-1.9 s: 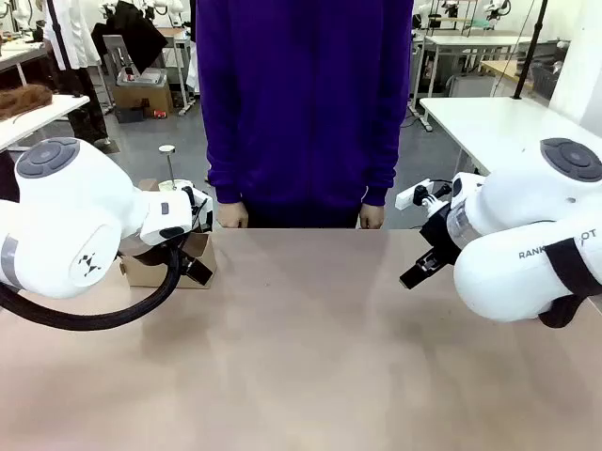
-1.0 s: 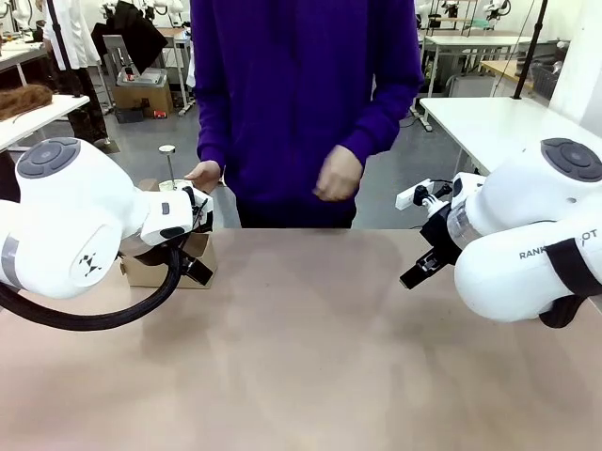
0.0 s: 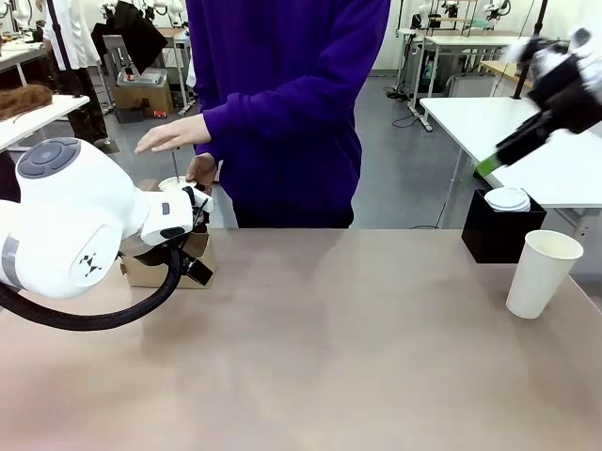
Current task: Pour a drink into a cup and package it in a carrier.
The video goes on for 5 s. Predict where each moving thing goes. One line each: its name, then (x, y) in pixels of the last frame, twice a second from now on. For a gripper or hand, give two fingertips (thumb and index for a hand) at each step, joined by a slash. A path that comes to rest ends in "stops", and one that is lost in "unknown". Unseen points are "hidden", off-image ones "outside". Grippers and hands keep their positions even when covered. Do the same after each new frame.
glass French press: (183, 211) (183, 211) (183, 211) (183, 211) (183, 211) (183, 211) (183, 211) (198, 197) (222, 174) (235, 157) (231, 153)
hand on the left: (187, 179)/(197, 192) (187, 178)/(197, 192) (187, 178)/(198, 193) (188, 178)/(198, 193) (189, 178)/(199, 193) (190, 178)/(200, 193) (192, 178)/(202, 193) (205, 162)/(212, 178) (225, 135)/(228, 154) (232, 115)/(233, 137) (223, 107)/(223, 132)
hand on the right: (154, 150)/(135, 151) (156, 161)/(138, 162) (159, 171)/(140, 173) (161, 176)/(142, 178) (166, 180)/(146, 181) (170, 184)/(151, 180) (174, 185)/(154, 180) (193, 169)/(174, 163) (222, 141)/(205, 135) (238, 120)/(222, 115) (235, 112)/(219, 108)
robot's right gripper: (501, 150)/(482, 168) (578, 154)/(581, 173) (570, 191)/(584, 203) (583, 181)/(597, 194) outside (596, 233)/outside (575, 252)/(586, 274) (559, 259)/(569, 281) (544, 261)/(552, 283) (527, 261)/(535, 282) (516, 263)/(522, 281)

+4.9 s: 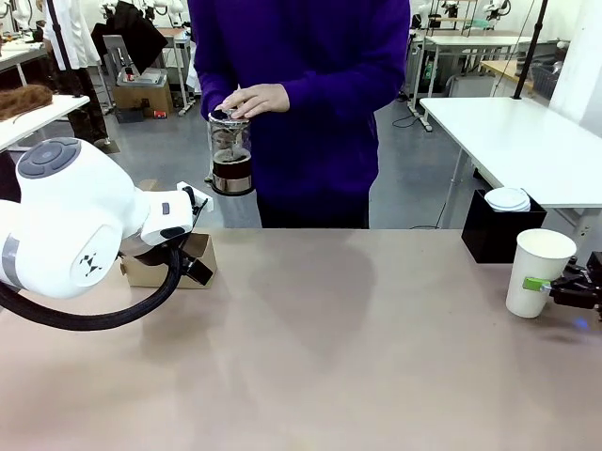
white paper cup: (538, 272) (537, 265) (511, 236) (426, 206) (388, 205) (380, 215) stops
glass French press: (230, 152) (233, 154) (247, 144) (277, 133) (317, 141) (343, 161) (347, 164) (346, 163) (348, 162) (351, 161) (354, 160)
hand on the left: (222, 106)/(223, 132) (225, 110)/(224, 134) (239, 103)/(233, 125) (262, 98)/(257, 120) (300, 116)/(294, 129) (334, 134)/(327, 143) (356, 134)/(347, 144) (362, 133)/(356, 142) (366, 130)/(360, 141) (371, 128)/(365, 139) (377, 127)/(370, 138)
hand on the right: (234, 112)/(218, 108) (237, 113)/(221, 110) (254, 102)/(239, 98) (289, 87)/(277, 83) (323, 83)/(329, 95) (352, 102)/(371, 120) (359, 116)/(379, 137) (361, 116)/(386, 143) (364, 116)/(388, 144) (367, 117)/(391, 146) (371, 119)/(395, 148)
robot's right gripper: (516, 262)/(524, 282) (515, 263)/(522, 280) (501, 228)/(503, 240) (411, 196)/(406, 205) (374, 198)/(367, 205) (370, 209)/(363, 216) stops

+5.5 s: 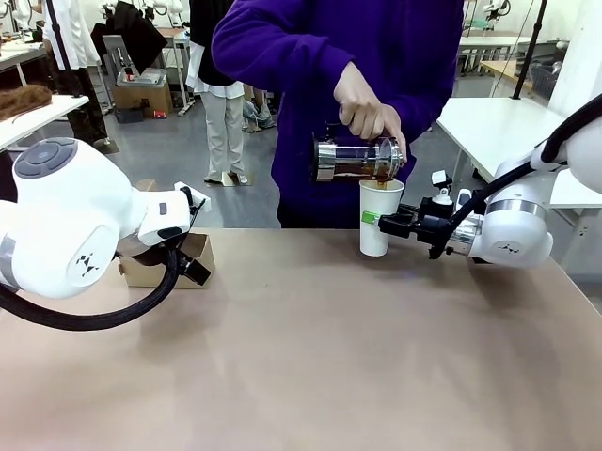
glass French press: (357, 160) (350, 165) (343, 170) (283, 179) (191, 203) (182, 211) stops
hand on the left: (383, 126)/(374, 137) (361, 130)/(353, 143) (340, 134)/(331, 148) (277, 134)/(268, 158) (203, 162)/(206, 181) (191, 171)/(197, 188) (229, 215)/(224, 223) (252, 227)/(244, 234) (272, 226)/(263, 233) (308, 214)/(302, 232) (349, 200)/(346, 231)
hand on the right: (375, 120)/(398, 149) (358, 116)/(380, 140) (340, 112)/(361, 131) (286, 132)/(280, 135) (196, 165)/(180, 163) (185, 175)/(168, 174) (331, 188)/(333, 195) (417, 185)/(432, 192) (479, 182)/(493, 191) (463, 151)/(465, 155) (429, 113)/(416, 109)

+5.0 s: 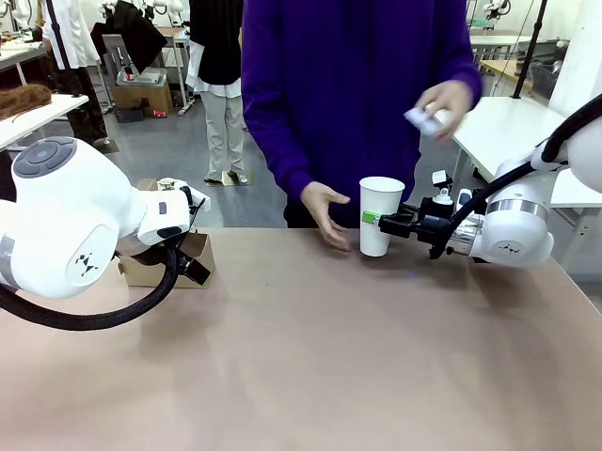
white paper cup: (378, 215) (378, 215) (378, 216) (378, 217) (378, 217) (378, 218) (378, 218) (379, 217) (390, 185) (411, 139) (410, 137)
glass French press: (180, 212) (180, 212) (180, 212) (180, 212) (180, 212) (180, 212) (180, 212) (180, 212) (180, 212) (198, 208) (308, 178)
white plastic lid: (426, 121) (386, 177) (382, 183) (383, 184) (383, 185) (383, 186) (384, 186) (384, 185) (396, 150) (418, 93) (417, 89)
hand on the left: (349, 200)/(346, 231) (360, 199)/(362, 238) (363, 196)/(365, 241) (364, 196)/(367, 245) (346, 200)/(349, 245) (300, 210)/(299, 239) (254, 221)/(248, 233) (210, 207)/(211, 221) (182, 181)/(190, 197) (191, 168)/(198, 182) (293, 150)/(292, 167)
hand on the right: (429, 113)/(416, 109) (376, 167)/(382, 180) (371, 173)/(377, 188) (365, 176)/(372, 191) (360, 179)/(368, 193) outside outside (360, 211)/(367, 222) (364, 223)/(372, 229) (372, 213)/(379, 215) (376, 185)/(383, 191)
robot's right gripper: (370, 209)/(363, 216) (370, 209)/(363, 216) (370, 209)/(363, 216) (370, 209)/(363, 216) (371, 210)/(364, 217) (371, 210)/(364, 217) (371, 210)/(364, 217) (371, 211)/(364, 218) (380, 178)/(374, 186) (399, 123)/(393, 133) (394, 129)/(388, 138)

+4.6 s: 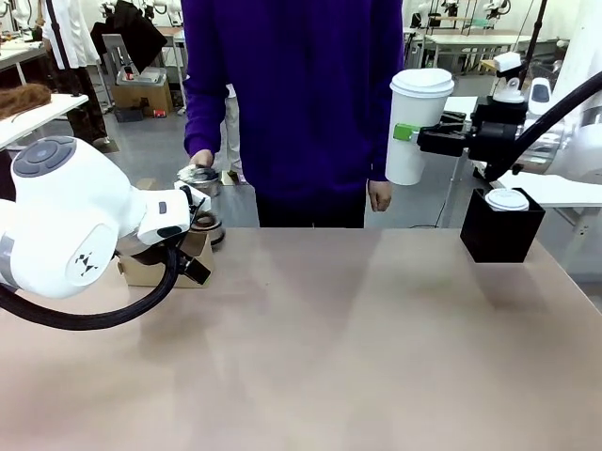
glass French press: (203, 207) (334, 171) hidden hidden hidden hidden hidden hidden hidden hidden hidden
hand on the left: (195, 166)/(201, 180) (317, 146)/(315, 163) (395, 108)/(395, 125) (444, 98)/(445, 113) (493, 88)/(495, 100) (508, 84)/(509, 97) outside outside outside outside (308, 160)/(302, 163)
hand on the right: (373, 210)/(381, 210) (377, 179)/(384, 186) outside outside outside outside outside outside outside outside outside
robot's left gripper: (206, 281)/(175, 261) (206, 281)/(175, 261) (206, 281)/(175, 261) (206, 281)/(175, 261) (199, 264)/(166, 245) (179, 199)/(136, 187) (175, 190)/(132, 185) (159, 199)/(153, 199) (165, 199)/(151, 198) (158, 199)/(157, 199) (158, 198)/(157, 198)

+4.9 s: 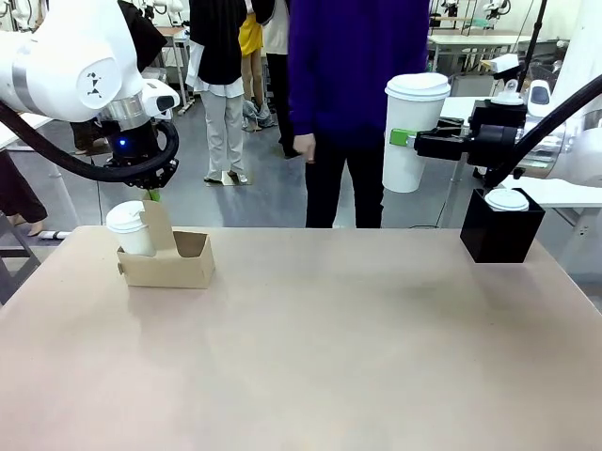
white paper cup: (411, 135) (411, 135) (411, 135) (411, 135) (411, 135) (411, 135) (411, 135) (404, 145) (370, 189) (353, 217) (349, 219)
white plastic lid: (418, 86) (418, 86) (418, 86) (418, 86) (418, 86) (418, 86) (418, 86) (410, 96) (373, 145) (356, 177) (351, 178)
brown cardboard cup carrier: (168, 252) (189, 235) (229, 250) (283, 287) (288, 296) (292, 303) stops
white paper cup with lid: (137, 239) (155, 221) (195, 236) (251, 272) (258, 283) (262, 288) stops
hand on the left: (312, 160)/(307, 163) (289, 161)/(284, 165) outside outside outside (253, 192)/(247, 197) (263, 195)/(257, 203) outside (257, 231)/(248, 239) (248, 233)/(240, 241) (265, 225)/(255, 232)
hand on the right: outside (373, 163)/(378, 165) (375, 169)/(381, 172) (380, 179)/(386, 183) (367, 184)/(370, 189) (364, 190)/(362, 195) (386, 215)/(380, 221) (385, 211)/(380, 217) (387, 217)/(390, 222) (384, 217)/(388, 223) outside
robot's left gripper: (158, 199)/(157, 199) (167, 173)/(166, 173) (230, 183)/(229, 183) (278, 222)/(277, 222) (287, 235)/(286, 235) (294, 244)/(293, 244) (297, 244)/(292, 244) (299, 236)/(277, 237) (275, 223)/(229, 223) (193, 237)/(158, 227) (194, 240)/(159, 229)
robot's right gripper: (396, 127)/(390, 135) (396, 127)/(390, 135) (396, 127)/(390, 135) (396, 127)/(390, 135) (396, 127)/(390, 135) (396, 127)/(390, 135) (396, 127)/(390, 135) (390, 135)/(385, 144) (351, 182)/(355, 194) (332, 208)/(341, 225) (332, 210)/(341, 227)

